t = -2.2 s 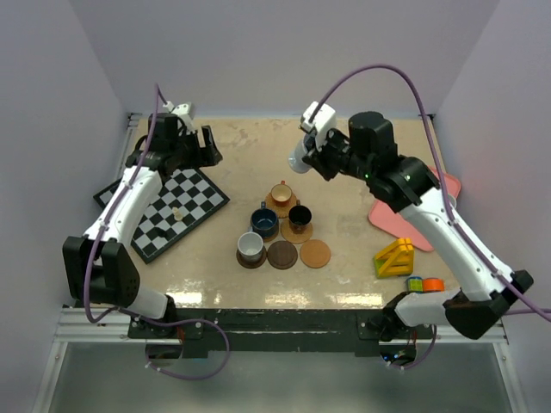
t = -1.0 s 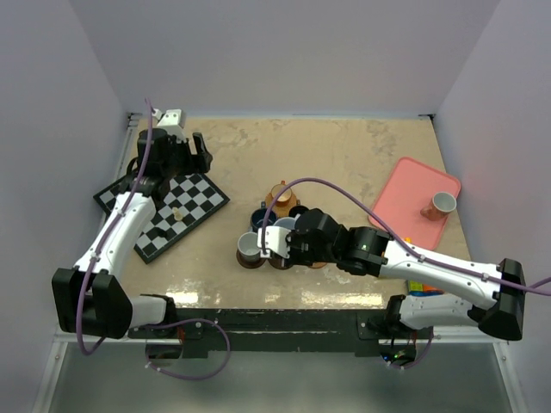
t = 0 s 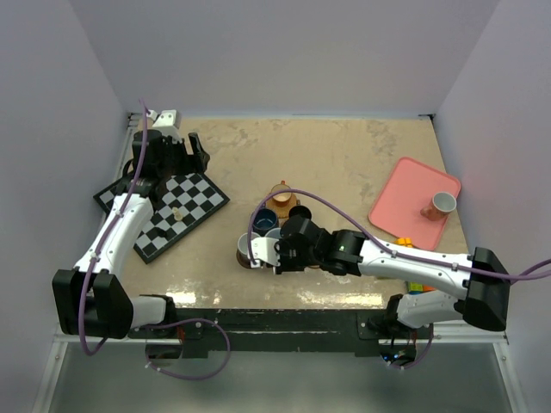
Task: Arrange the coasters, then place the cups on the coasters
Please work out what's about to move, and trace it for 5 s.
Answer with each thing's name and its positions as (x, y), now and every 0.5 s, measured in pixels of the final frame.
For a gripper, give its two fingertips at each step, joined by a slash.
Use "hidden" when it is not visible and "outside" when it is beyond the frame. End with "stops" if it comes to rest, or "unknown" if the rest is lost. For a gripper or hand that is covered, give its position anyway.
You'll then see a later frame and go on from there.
robot's right gripper: (276, 259)/(276, 258) (277, 260)/(277, 260) (279, 261)/(279, 261) (278, 259)/(278, 258) (279, 260)/(279, 260) (279, 259)/(279, 259) (279, 259)/(279, 258) (279, 258)/(279, 252) (282, 257)/(283, 240) (280, 227)/(289, 212) (285, 232)/(303, 225)

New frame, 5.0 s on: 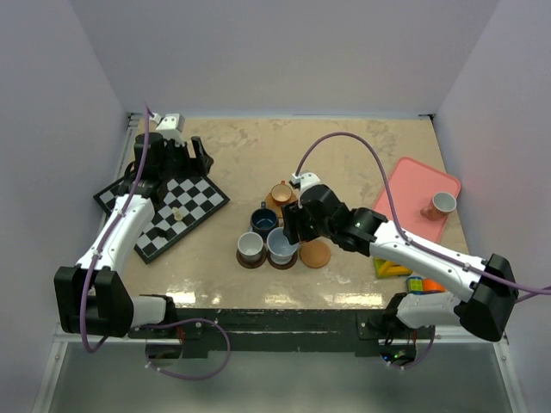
robot's left gripper: (188, 160)/(212, 160) (188, 160)/(212, 160) (188, 160)/(212, 160) (188, 160)/(212, 160) (188, 160)/(212, 160) (188, 160)/(212, 160) (190, 163)/(213, 164) (191, 174)/(214, 173) (194, 182)/(218, 181) (194, 189)/(218, 188) (195, 191)/(218, 190)
robot's right gripper: (285, 231)/(303, 224) (291, 241)/(304, 238) (294, 239)/(296, 239) (294, 239)/(295, 238) (294, 238)/(295, 238) (289, 240)/(301, 236) (285, 209)/(311, 202) (331, 154)/(355, 156) (311, 198)/(315, 197) (300, 220)/(300, 220) (295, 222)/(295, 222)

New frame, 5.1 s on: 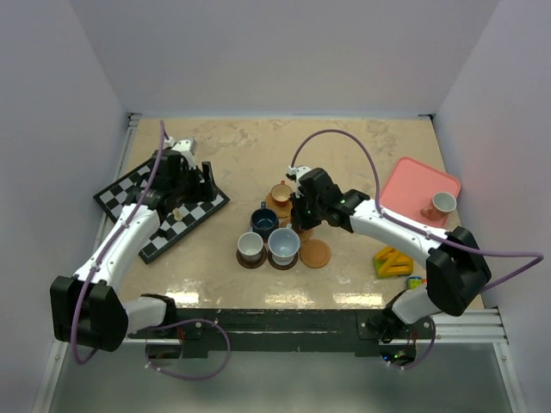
pink mug with white interior: (440, 206) (440, 206) (440, 206) (440, 206) (440, 206) (440, 206) (440, 206) (440, 206) (438, 206) (415, 175) (376, 132)
robot's left gripper: (194, 191)/(218, 190) (194, 191)/(217, 190) (194, 193)/(217, 192) (193, 194)/(217, 193) (193, 194)/(217, 193) (192, 194)/(216, 192) (188, 191)/(213, 189) (188, 197)/(213, 196) (189, 195)/(214, 195) (189, 173)/(214, 175) (242, 133)/(264, 148)
robot's right gripper: (295, 223)/(295, 223) (293, 224)/(293, 224) (292, 225)/(292, 225) (289, 226)/(289, 226) (287, 225)/(287, 225) (293, 209)/(295, 208) (385, 157)/(407, 163) (428, 174)/(445, 182) (425, 192)/(439, 198) (428, 200)/(428, 200) (357, 123)/(357, 123)

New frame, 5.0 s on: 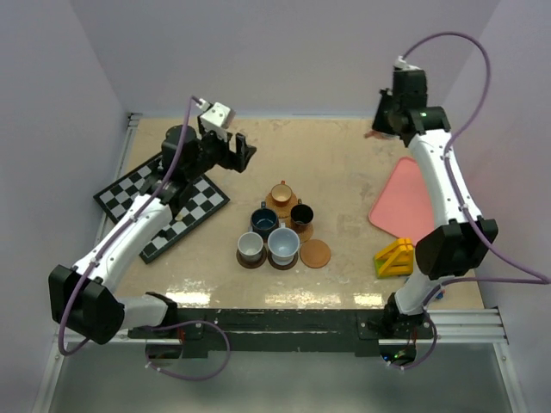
pink mug with white interior: (383, 130) (307, 149) (292, 156) (293, 161) (292, 168) (287, 171) (287, 188) (290, 201) (308, 208) (319, 221) (318, 238)
robot's left gripper: (233, 135)/(255, 148) (269, 144)/(286, 164) (272, 158)/(282, 169) (281, 164)/(283, 166) (283, 172)/(285, 174) (271, 175)/(272, 177) (271, 194)/(272, 197) (273, 197)/(274, 199) (229, 149)/(255, 163) (217, 151)/(246, 158) (211, 154)/(241, 157)
robot's right gripper: (378, 124)/(378, 124) (289, 152)/(290, 152) (279, 148)/(280, 148) (281, 152)/(281, 152) (278, 156)/(289, 157) (306, 147)/(317, 143) (292, 177)/(300, 170) (286, 189)/(287, 188) (326, 184)/(327, 184) (337, 224)/(339, 224) (326, 242)/(328, 242)

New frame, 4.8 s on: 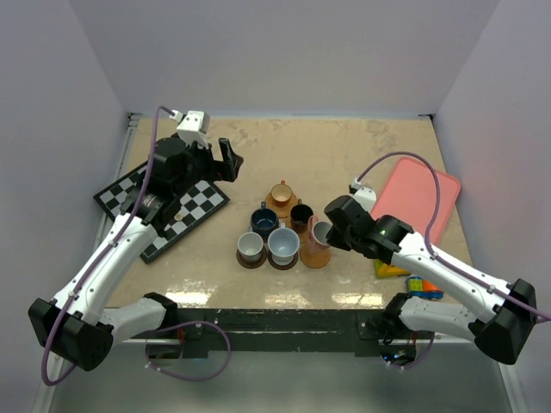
robot's right gripper: (330, 236)/(331, 236) (330, 248)/(332, 248) (327, 242)/(329, 242) (327, 244)/(329, 244) (329, 245)/(331, 245) (329, 244)/(330, 244) (327, 243)/(331, 244) (324, 239)/(337, 242) (309, 227)/(330, 229) (315, 218)/(337, 217) (306, 229)/(325, 224)

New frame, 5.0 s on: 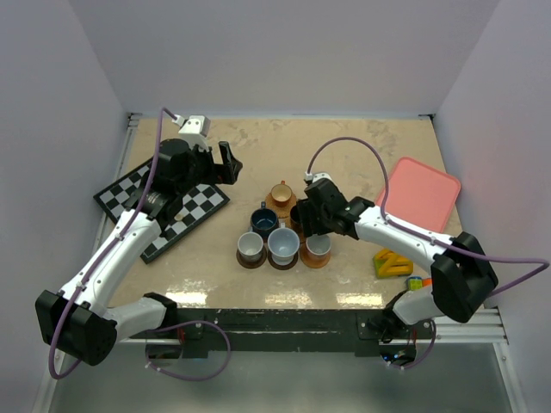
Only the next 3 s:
robot's left gripper: (212, 161)/(241, 164) (212, 161)/(241, 164) (212, 161)/(241, 164) (211, 161)/(240, 163) (210, 160)/(239, 163) (205, 160)/(234, 161) (161, 159)/(191, 148)
robot's right gripper: (305, 229)/(325, 224) (307, 228)/(326, 223) (310, 228)/(329, 224) (312, 228)/(332, 224) (309, 216)/(330, 212) (332, 174)/(353, 176) (378, 135)/(399, 143)

